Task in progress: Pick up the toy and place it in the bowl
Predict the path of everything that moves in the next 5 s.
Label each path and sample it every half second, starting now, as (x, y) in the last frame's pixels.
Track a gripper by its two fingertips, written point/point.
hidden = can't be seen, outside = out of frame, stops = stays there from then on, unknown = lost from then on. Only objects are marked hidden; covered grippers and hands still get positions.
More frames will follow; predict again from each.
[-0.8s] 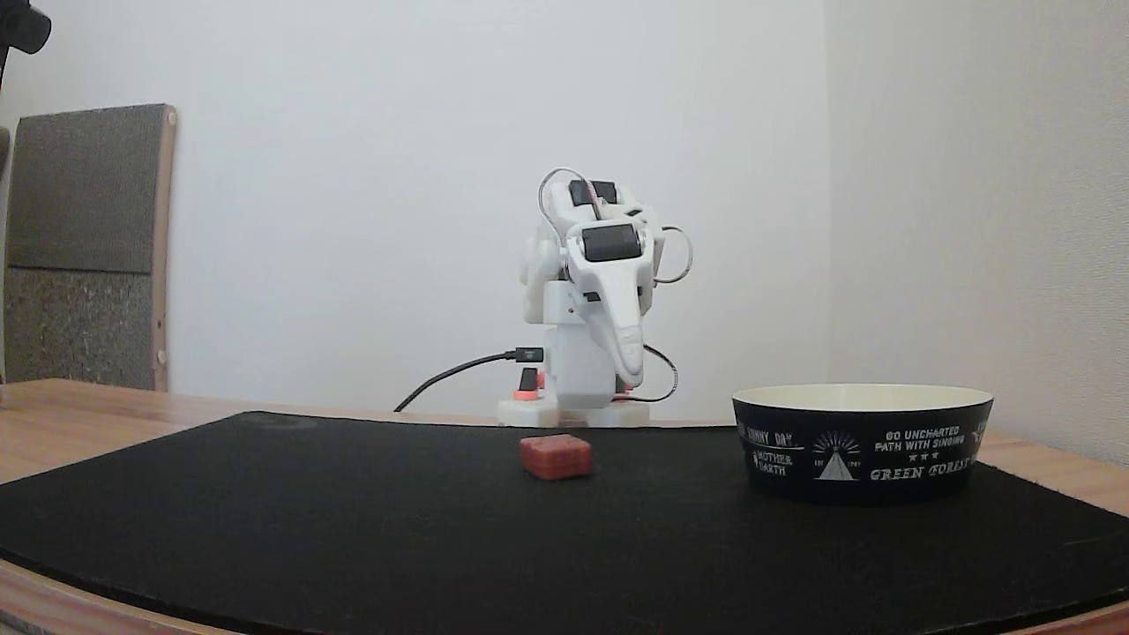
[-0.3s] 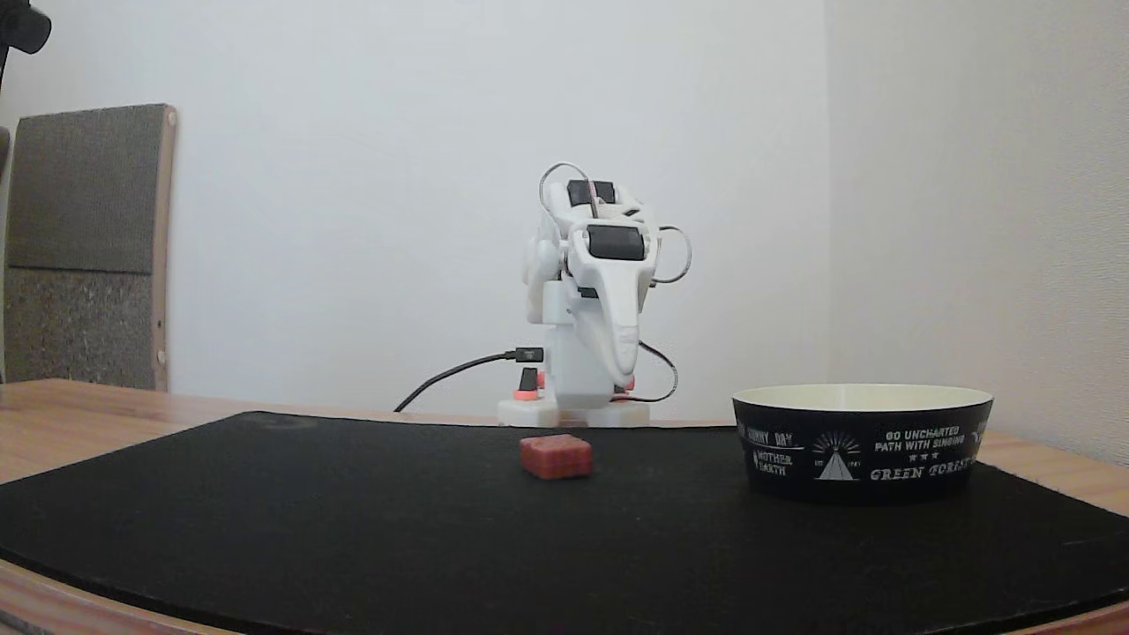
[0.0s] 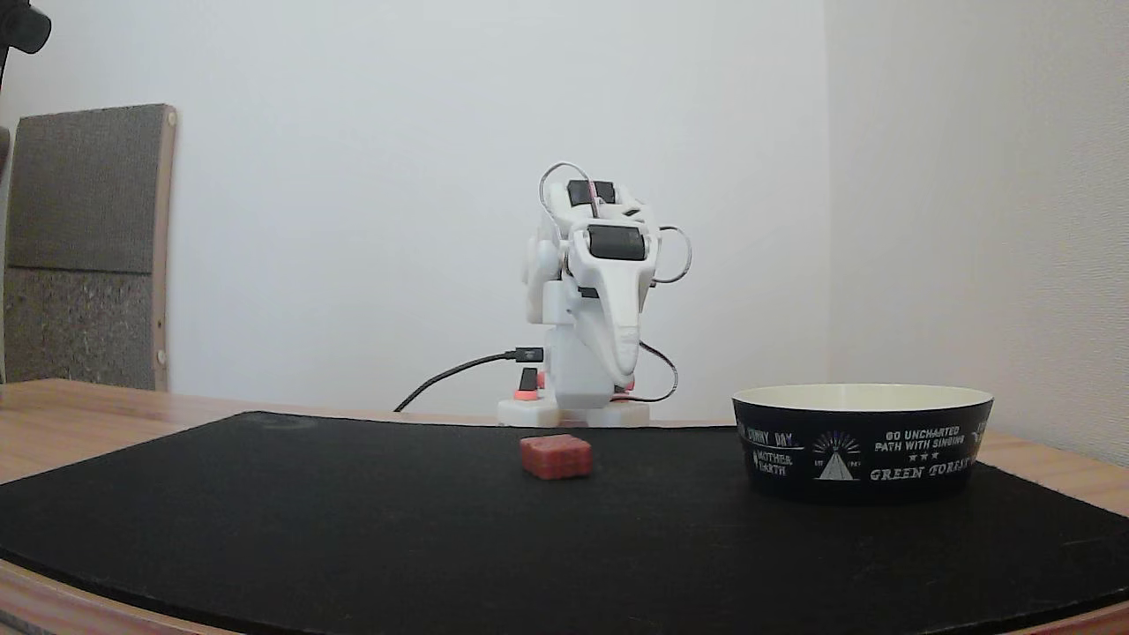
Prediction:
red toy block: (556, 457) (556, 457) (556, 457) (556, 457) (556, 457) (556, 457) (555, 457) (552, 456) (615, 418) (723, 356) (800, 367)
white robot gripper: (628, 372)/(626, 386) (628, 372)/(626, 386) (642, 312)/(626, 386) (582, 325)/(575, 390) (571, 423)/(540, 434) (600, 445)/(551, 445) (617, 464)/(558, 454) (588, 474)/(553, 459) (645, 435)/(608, 431) (759, 364)/(704, 383) (743, 325)/(694, 359)

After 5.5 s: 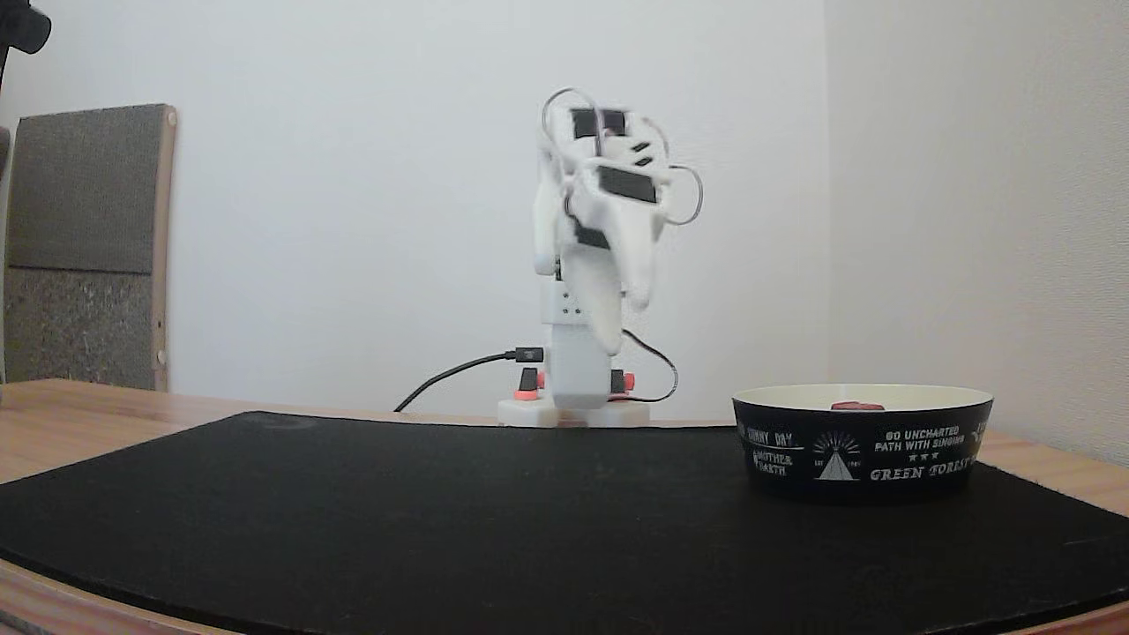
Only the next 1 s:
white robot gripper: (640, 307)/(614, 353) (603, 360)/(602, 374) (626, 369)/(624, 383)

